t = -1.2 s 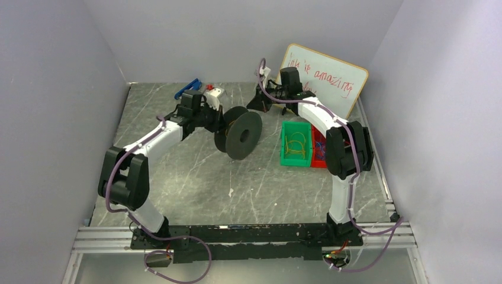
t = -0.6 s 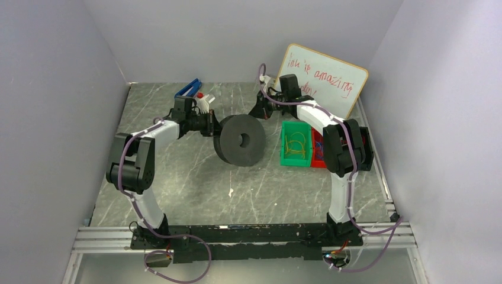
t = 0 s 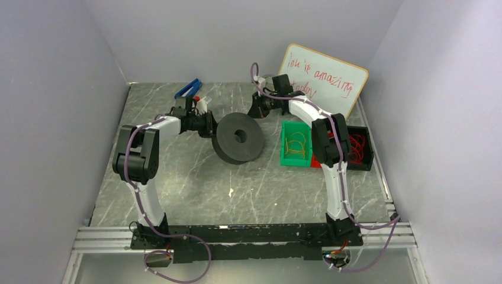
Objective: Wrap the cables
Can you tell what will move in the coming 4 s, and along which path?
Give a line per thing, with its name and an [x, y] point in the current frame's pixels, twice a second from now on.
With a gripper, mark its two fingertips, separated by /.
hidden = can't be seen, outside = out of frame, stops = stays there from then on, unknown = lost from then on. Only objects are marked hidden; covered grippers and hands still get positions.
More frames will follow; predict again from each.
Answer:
dark gray spool: [238, 138] [236, 139] [239, 138] [246, 135] stops
thin yellow cable: hidden [236, 143] [239, 145] [246, 152] [253, 160] stops
robot's left gripper: [224, 136]/[225, 136] [217, 141]/[222, 139] [213, 140]/[222, 136] [199, 132]/[215, 127] [174, 131]/[192, 126] [175, 107]/[194, 109] [179, 124]/[197, 133] [174, 125]/[193, 135] [166, 136]/[186, 149]
robot's right gripper: [247, 117]/[247, 117] [254, 120]/[257, 119] [267, 114]/[272, 111] [273, 117]/[279, 108] [276, 127]/[284, 113] [273, 162]/[273, 143] [269, 183]/[265, 170] [269, 177]/[269, 155] [303, 148]/[325, 132]

